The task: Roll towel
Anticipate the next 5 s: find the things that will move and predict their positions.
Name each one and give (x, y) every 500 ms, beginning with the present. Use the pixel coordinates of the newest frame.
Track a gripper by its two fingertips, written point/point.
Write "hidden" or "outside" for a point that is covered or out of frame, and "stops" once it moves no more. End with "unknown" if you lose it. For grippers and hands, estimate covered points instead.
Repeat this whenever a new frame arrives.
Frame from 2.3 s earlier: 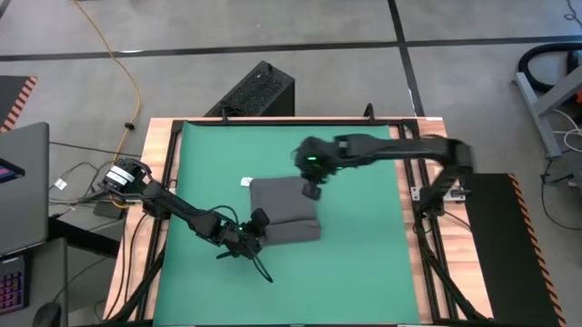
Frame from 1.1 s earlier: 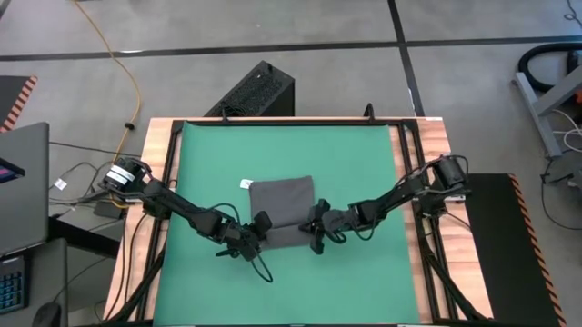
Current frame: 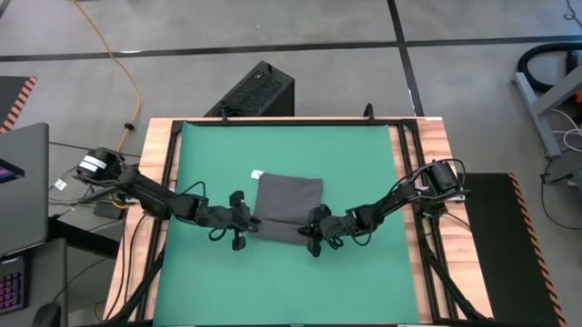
grey towel: (286, 208) (286, 208) (288, 211) (288, 211) (288, 212) (288, 211) (287, 211) (288, 216) (289, 222) (289, 227) (290, 230)
robot's left gripper: (263, 224)/(263, 224) (263, 225)/(263, 225) (262, 230)/(262, 230) (260, 233)/(260, 233) (261, 233)/(261, 233) (261, 232)/(261, 232) (260, 232)/(260, 232) (262, 233)/(262, 233) (259, 247)/(259, 247) (257, 254)/(257, 254) (271, 249)/(271, 249)
robot's right gripper: (303, 233)/(304, 232) (303, 232)/(304, 231) (304, 237)/(304, 236) (307, 250)/(306, 243) (307, 257)/(304, 238) (315, 247)/(317, 230) (315, 239)/(317, 227) (315, 237)/(316, 235) (317, 253)/(317, 252) stops

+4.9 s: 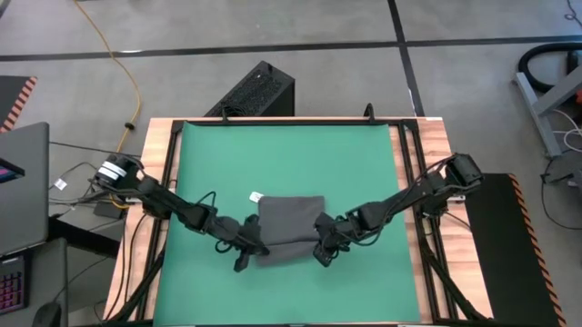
robot's left gripper: (269, 254)/(269, 254) (270, 245)/(270, 245) (272, 252)/(272, 252) (264, 260)/(264, 260) (261, 265)/(261, 265) (261, 267)/(261, 267) (258, 273)/(258, 273) (271, 238)/(271, 238) (276, 250)/(276, 250) (273, 242)/(273, 242) (269, 239)/(269, 239)
robot's right gripper: (317, 251)/(317, 249) (319, 251)/(320, 250) (320, 250)/(321, 249) (316, 246)/(317, 245) (315, 234)/(316, 233) stops

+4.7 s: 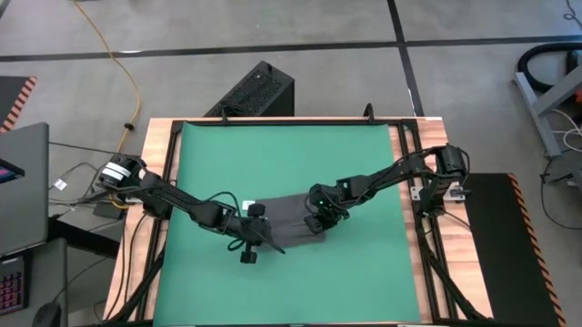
grey towel: (288, 222) (286, 221) (286, 221) (286, 221) (286, 221) (286, 222) (287, 227) (289, 231) (291, 232) stops
robot's left gripper: (272, 239)/(272, 239) (266, 240)/(266, 240) (265, 240)/(265, 240) (265, 241)/(265, 241) (265, 240)/(265, 240) (264, 240)/(264, 240) (264, 242)/(264, 242) (268, 259)/(268, 259) (269, 264)/(269, 264) (269, 268)/(269, 268) (269, 244)/(269, 244)
robot's right gripper: (318, 230)/(320, 230) (312, 230)/(316, 227) (315, 229)/(316, 219) (314, 237)/(308, 222) (313, 242)/(307, 228) (317, 238)/(314, 225) (317, 238)/(316, 235) (323, 248)/(323, 245) (318, 238)/(318, 236) stops

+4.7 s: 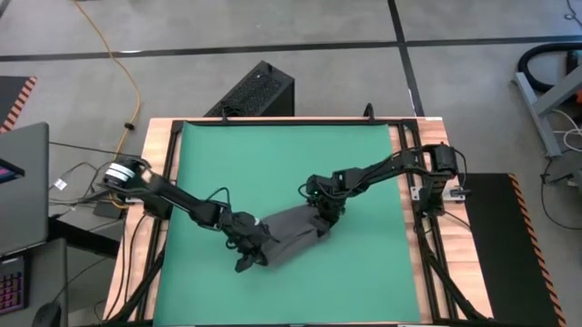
robot's left gripper: (268, 266)/(268, 266) (272, 232)/(272, 232) (276, 244)/(276, 244) (271, 256)/(271, 256) (265, 267)/(265, 267) (269, 244)/(269, 244) (277, 265)/(277, 265) (278, 261)/(278, 261) (278, 258)/(278, 258) (280, 244)/(280, 244) (271, 242)/(271, 242)

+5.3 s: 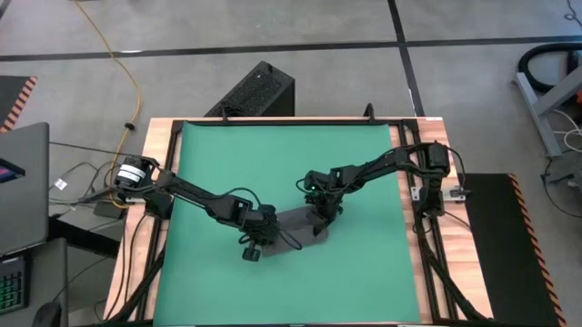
robot's right gripper: (315, 232)/(318, 230) (309, 210)/(311, 207) (305, 218)/(306, 213) (309, 221)/(309, 218) (314, 223)/(315, 221) (314, 225)/(315, 222) (312, 229)/(313, 226) (307, 214)/(307, 211) (317, 233)/(310, 222) (318, 233)/(311, 222) (322, 231)/(316, 221)

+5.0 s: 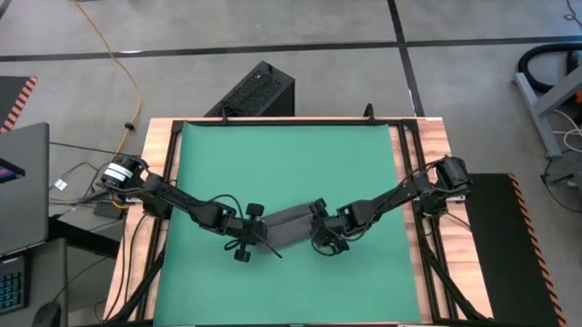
grey towel: (289, 227) (290, 234) (292, 237) (290, 239) (285, 239) (281, 238) (277, 234) (274, 229) (274, 228) (275, 226) (275, 223)
robot's left gripper: (257, 239)/(257, 239) (260, 246)/(260, 246) (258, 259)/(258, 259) (258, 263)/(258, 263) (264, 264)/(264, 264) (262, 265)/(262, 265) (259, 244)/(259, 244) (258, 248)/(258, 248) (268, 245)/(268, 245) (263, 236)/(263, 236) (261, 217)/(261, 217)
robot's right gripper: (322, 231)/(316, 221) (324, 232)/(324, 230) (321, 227)/(321, 226) (313, 220)/(313, 220) (304, 215)/(305, 215) stops

